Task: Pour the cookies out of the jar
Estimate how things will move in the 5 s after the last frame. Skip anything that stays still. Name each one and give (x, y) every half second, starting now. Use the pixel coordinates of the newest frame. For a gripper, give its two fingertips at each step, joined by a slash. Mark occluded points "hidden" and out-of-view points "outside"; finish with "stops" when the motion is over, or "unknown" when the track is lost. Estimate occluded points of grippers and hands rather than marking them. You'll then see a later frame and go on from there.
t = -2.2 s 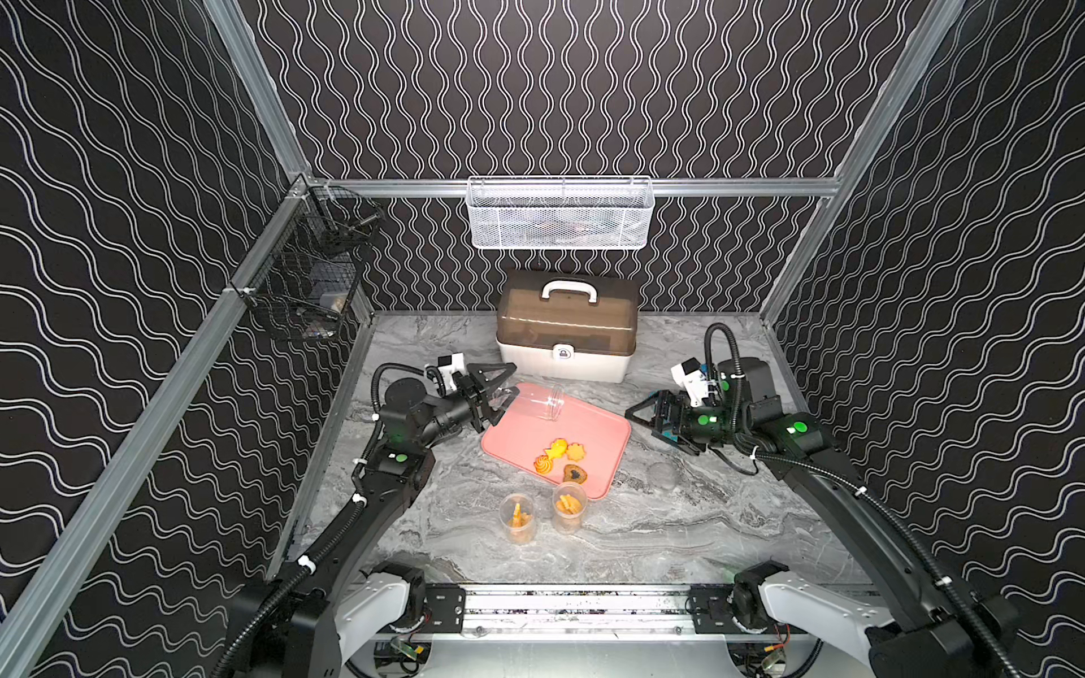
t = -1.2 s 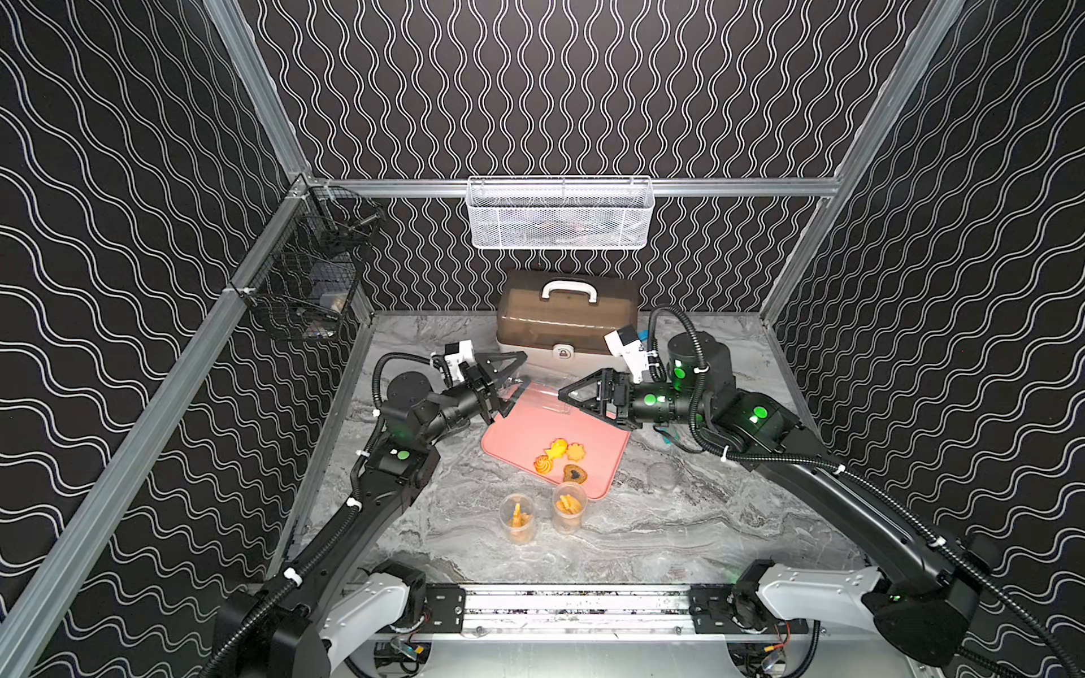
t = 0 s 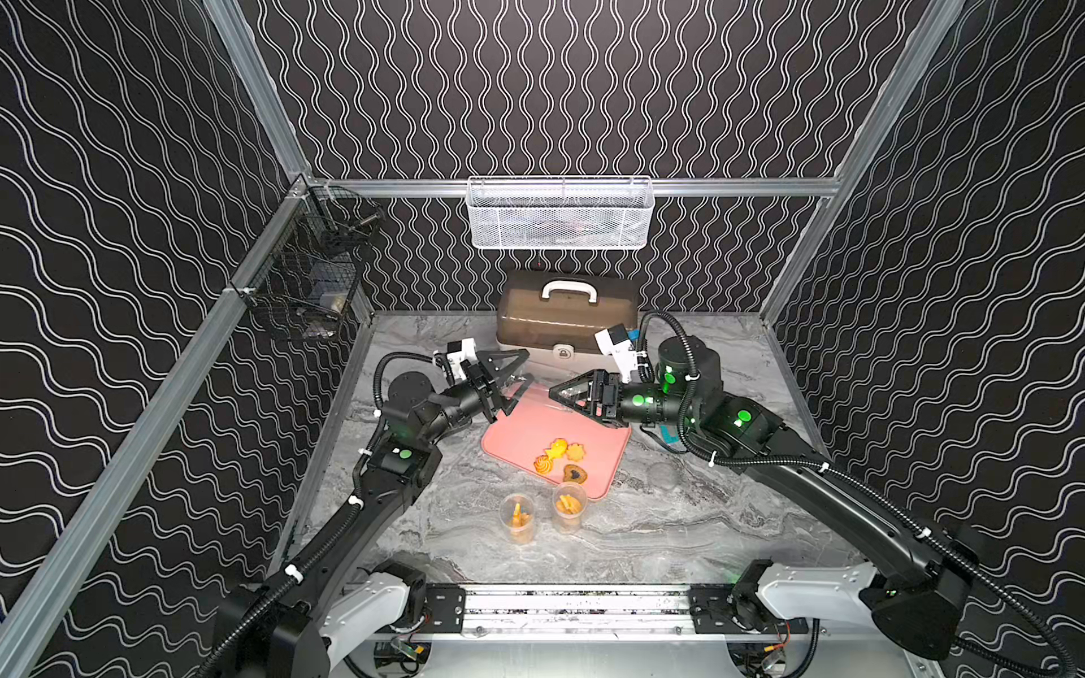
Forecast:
empty clear jar: (544, 390) (546, 388) (547, 388) (547, 388) (548, 387) (549, 385) (549, 383) (564, 371) (611, 371) (643, 401) (656, 427)
robot's left gripper: (532, 376)/(528, 353) (533, 375)/(528, 352) (534, 376)/(530, 354) (535, 377)/(531, 354) (536, 385)/(530, 350) (535, 384)/(531, 349) (534, 386)/(532, 350) (531, 386)/(533, 353) (516, 398)/(534, 374) (488, 427)/(521, 414) (481, 438)/(518, 429)
robot's right gripper: (550, 393)/(566, 402) (551, 393)/(565, 402) (551, 390)/(567, 399) (551, 390)/(565, 398) (553, 389)/(565, 397) (555, 389)/(568, 396) (557, 387)/(570, 395) (573, 380)/(588, 389) (622, 376)/(642, 386) (649, 408)/(677, 415) (646, 424)/(678, 427)

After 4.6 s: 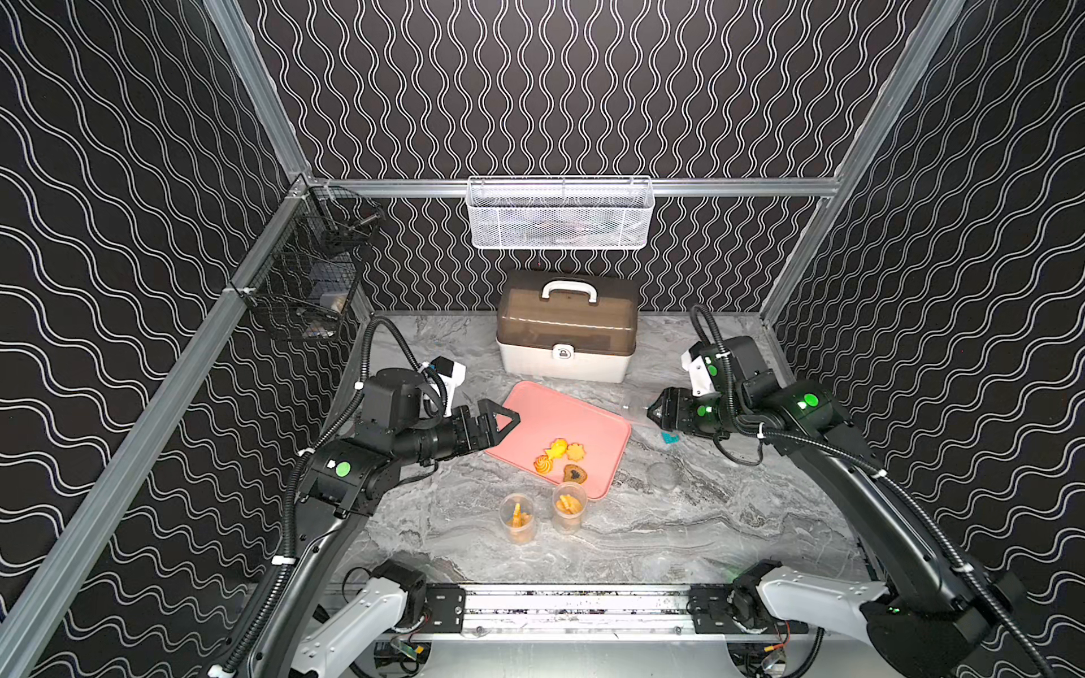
empty clear jar: (648, 408) (656, 428) (655, 432) (658, 436) (659, 439) (659, 440) (659, 442) (659, 442) (659, 442) (659, 442) hidden
robot's left gripper: (485, 430)/(519, 418) (481, 440)/(518, 431) (479, 444)/(516, 435) (479, 445)/(516, 436) (478, 446)/(515, 437) (478, 445)/(516, 437) (478, 445)/(515, 437) (478, 445)/(516, 437) (482, 445)/(518, 438) (488, 459)/(523, 453) (480, 461)/(517, 455)
robot's right gripper: (649, 413)/(679, 419) (644, 424)/(676, 426) (647, 427)/(678, 428) (647, 437)/(677, 438) (644, 436)/(674, 436) (648, 436)/(679, 435) (642, 437)/(685, 435) (643, 428)/(689, 427) (657, 398)/(705, 403) (637, 435)/(677, 442) (597, 477)/(640, 472)

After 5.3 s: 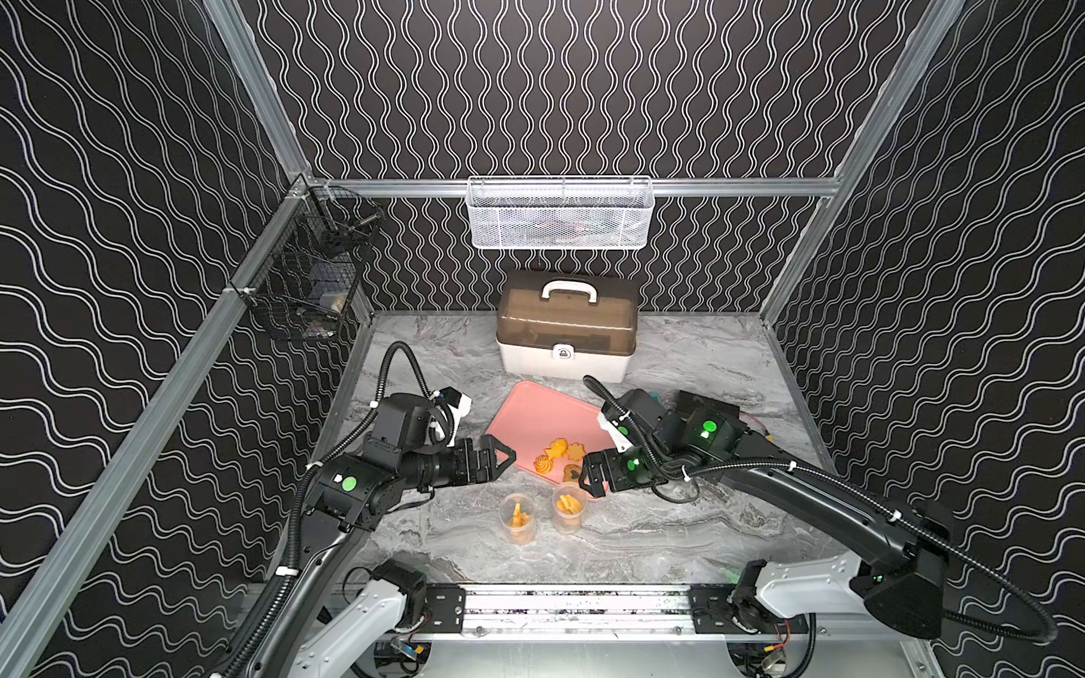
robot's right gripper: (581, 483)/(626, 475) (561, 498)/(605, 484) (551, 506)/(594, 490) stops

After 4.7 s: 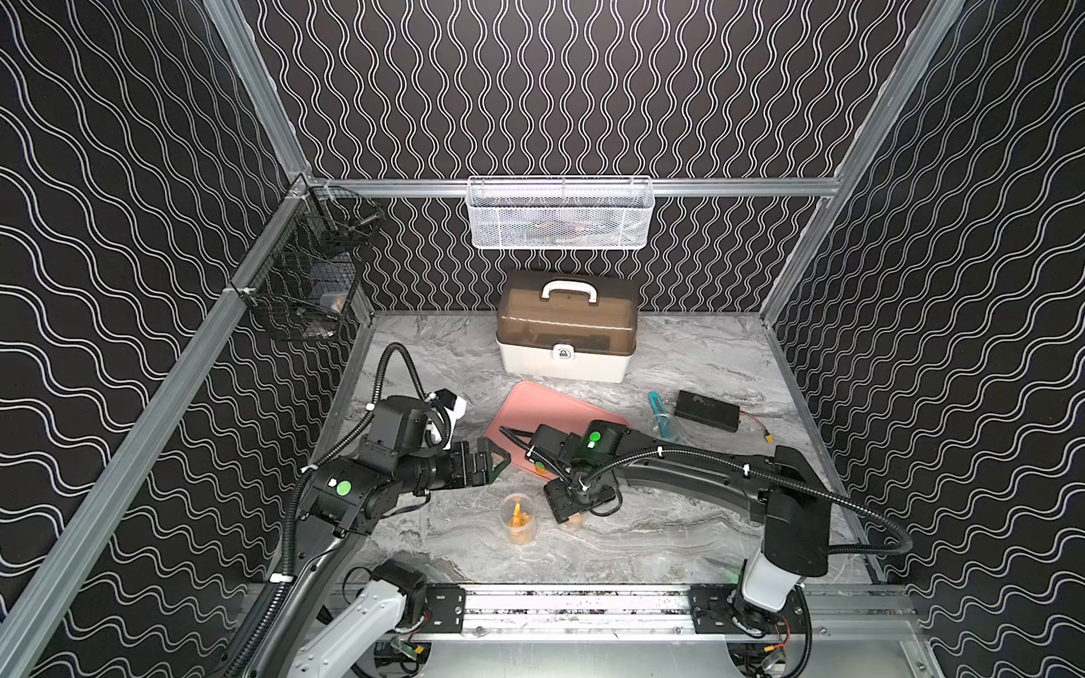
clear jar with orange cookies: (571, 508) (575, 502) (586, 480) (596, 458) (586, 435) (575, 413) (562, 408) (556, 408) (553, 408) (550, 408) (542, 408)
clear jar lid: hidden hidden hidden hidden hidden (603, 410) (593, 408) (587, 408) (583, 408) stops
robot's left gripper: (471, 464)/(510, 459) (470, 462)/(510, 456) (470, 460)/(510, 455) (500, 455)/(529, 438) (523, 447)/(537, 418) (532, 440)/(533, 407) (537, 416)/(535, 384) (533, 416)/(536, 384) (530, 425)/(539, 394) (536, 420)/(538, 387) (539, 412)/(537, 379)
robot's right gripper: (558, 513)/(589, 499) (560, 502)/(591, 490) (582, 481)/(614, 475) (600, 453)/(628, 459) (600, 422)/(622, 433) (587, 405)/(601, 420) (577, 403)/(585, 419) (569, 404)/(579, 420) (571, 407)/(579, 422) (566, 406)/(573, 420) (557, 405)/(564, 419)

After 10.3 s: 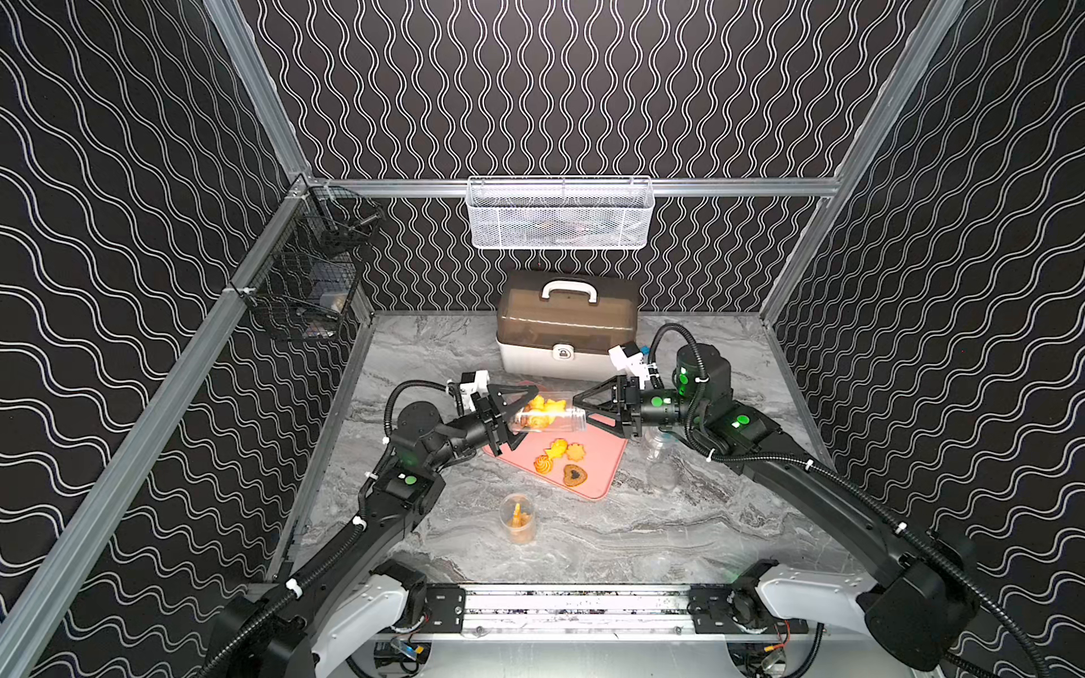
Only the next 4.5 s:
clear jar with orange cookies: (549, 414) (549, 414) (549, 415) (539, 422) (537, 432) stops
clear jar lid: (585, 410) (595, 408) (605, 407) (622, 439) (637, 481) (639, 500) (640, 515) (641, 521) stops
robot's left gripper: (540, 412)/(536, 389) (540, 412)/(536, 389) (539, 415)/(536, 392) (530, 421)/(526, 399) (529, 433)/(526, 410) stops
robot's right gripper: (574, 401)/(580, 415) (581, 399)/(587, 413) (598, 397)/(604, 411) (615, 432)/(629, 445) (631, 479)/(652, 491) (631, 507)/(658, 515) (632, 515)/(662, 520) (633, 523)/(664, 526) stops

